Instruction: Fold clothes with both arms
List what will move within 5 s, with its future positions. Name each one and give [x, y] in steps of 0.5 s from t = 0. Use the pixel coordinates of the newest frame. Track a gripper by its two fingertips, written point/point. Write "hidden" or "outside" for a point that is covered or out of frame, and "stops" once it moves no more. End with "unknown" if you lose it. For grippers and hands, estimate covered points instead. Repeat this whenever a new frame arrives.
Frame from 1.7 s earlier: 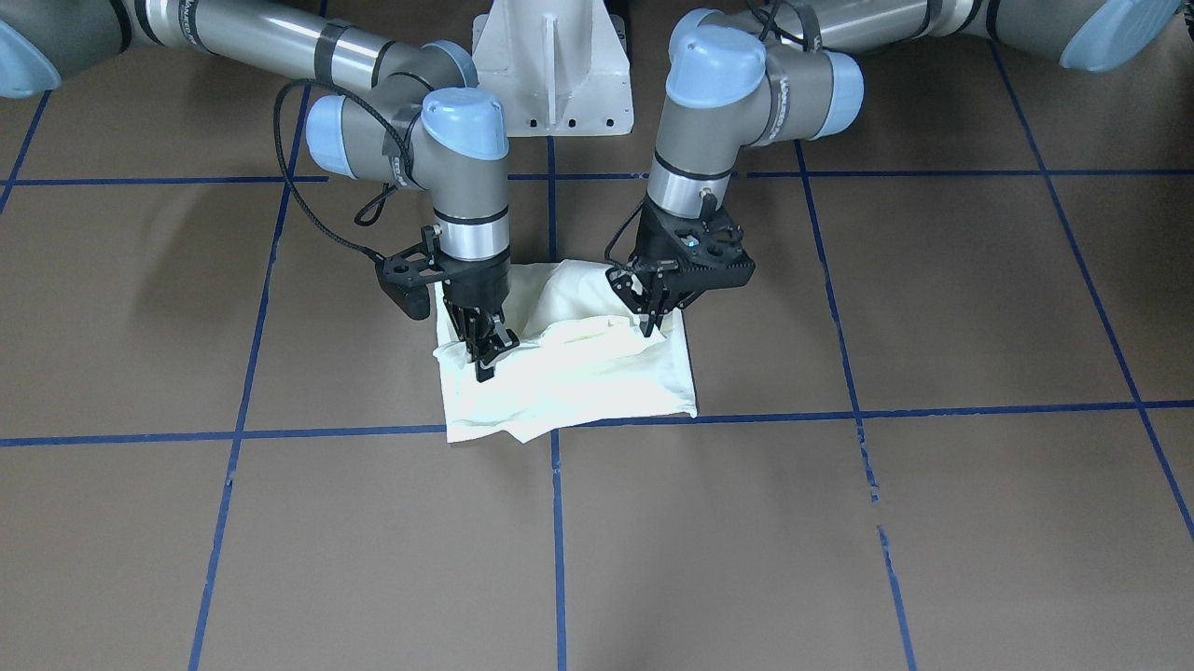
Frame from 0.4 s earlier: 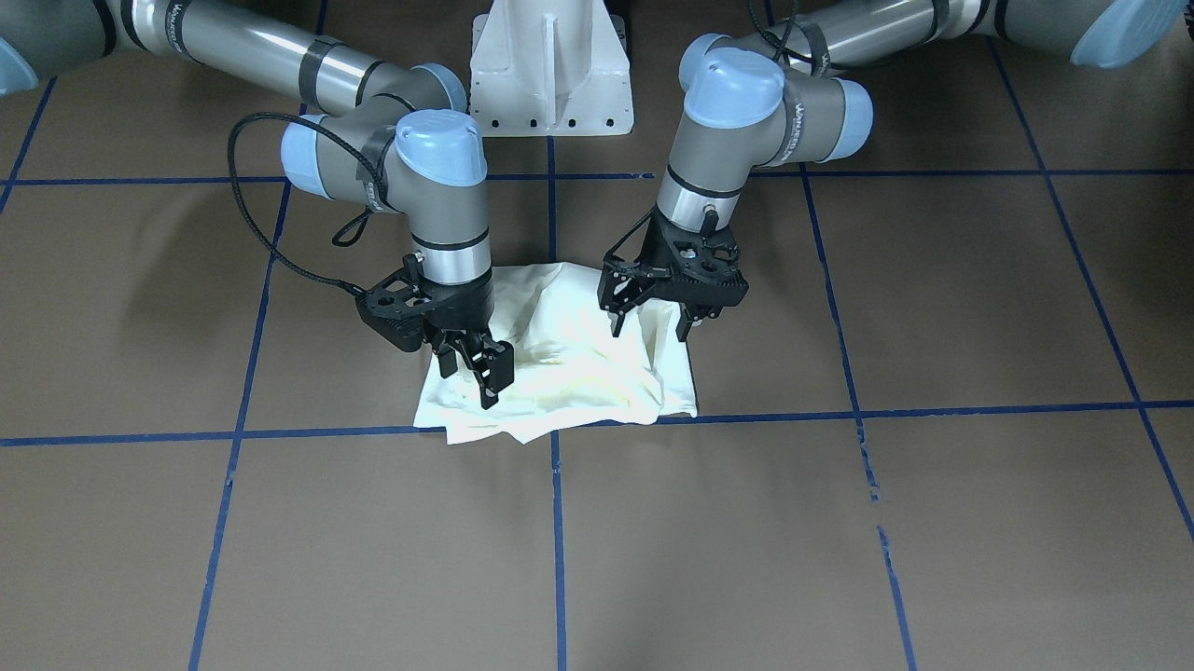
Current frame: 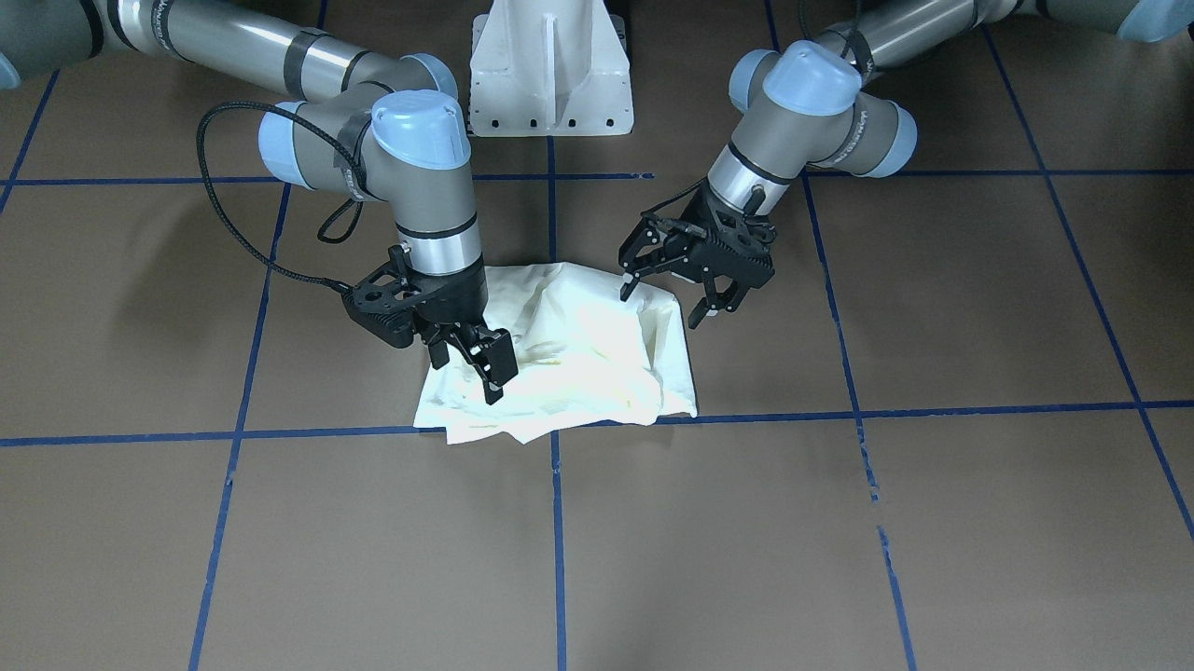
robot's left gripper: [686, 326]/[624, 300] [668, 330]/[619, 283] [666, 332]/[631, 277] [664, 328]/[636, 273] [653, 317]/[629, 263] [642, 313]/[620, 261] [635, 304]/[622, 273] [637, 279]/[634, 272] [641, 258]/[641, 257] [651, 270]/[634, 240] [661, 279]/[636, 240]

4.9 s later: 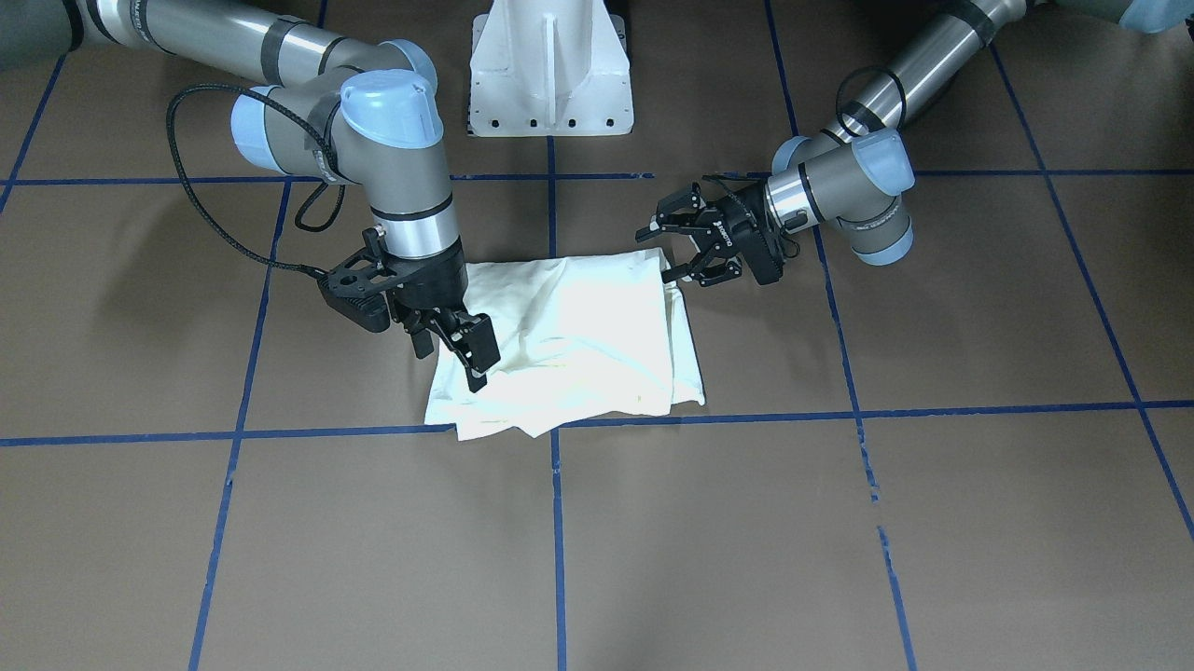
robot's left gripper: [661, 278]/[636, 239] [662, 277]/[642, 248] [658, 264]/[657, 263] [661, 268]/[659, 265] [692, 294]/[668, 264] [716, 299]/[671, 261] [725, 280]/[673, 238] [725, 270]/[673, 226] stops
robot's right gripper: [477, 388]/[428, 357] [476, 389]/[427, 358] [476, 388]/[427, 358] [477, 387]/[428, 356] [483, 371]/[428, 345] [491, 320]/[425, 307] [503, 303]/[435, 299] [506, 337]/[439, 332] [506, 360]/[440, 352] [500, 393]/[432, 384] [511, 420]/[441, 412]

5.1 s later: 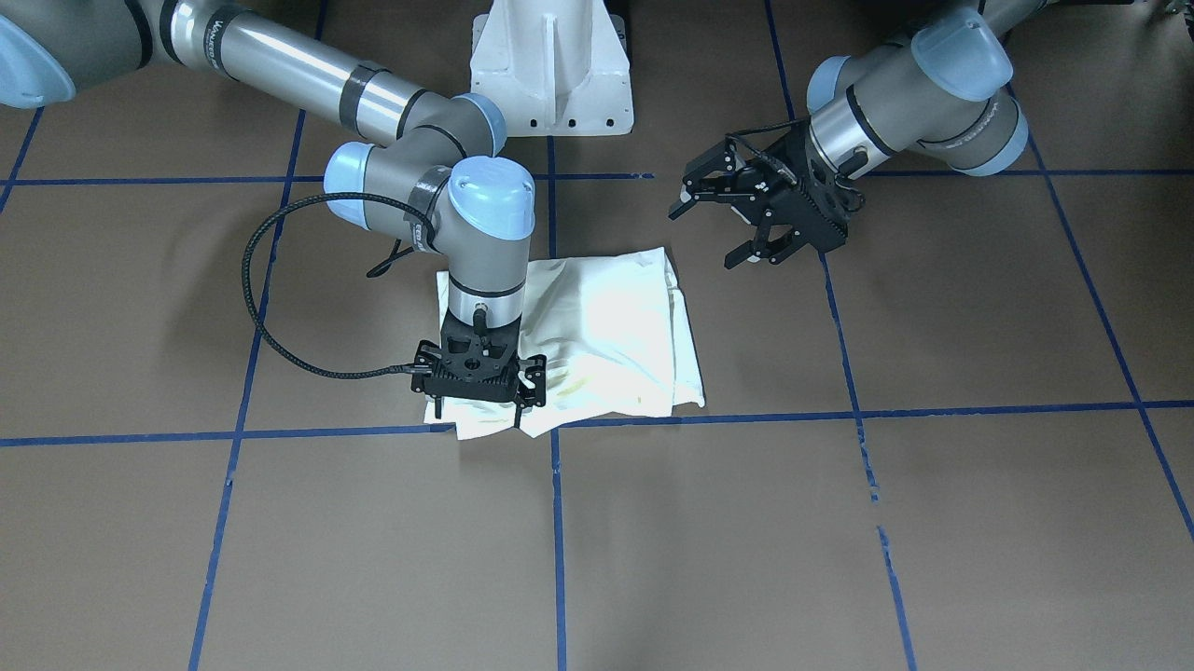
robot's left gripper: [723, 263]/[671, 217] [734, 274]/[680, 235] [833, 326]/[767, 296] [1032, 381]/[945, 351] outside/[1161, 351] outside outside outside stops
robot's right gripper: [513, 423]/[442, 415] [489, 441]/[412, 434] [314, 454]/[220, 456] outside outside outside outside outside outside stops

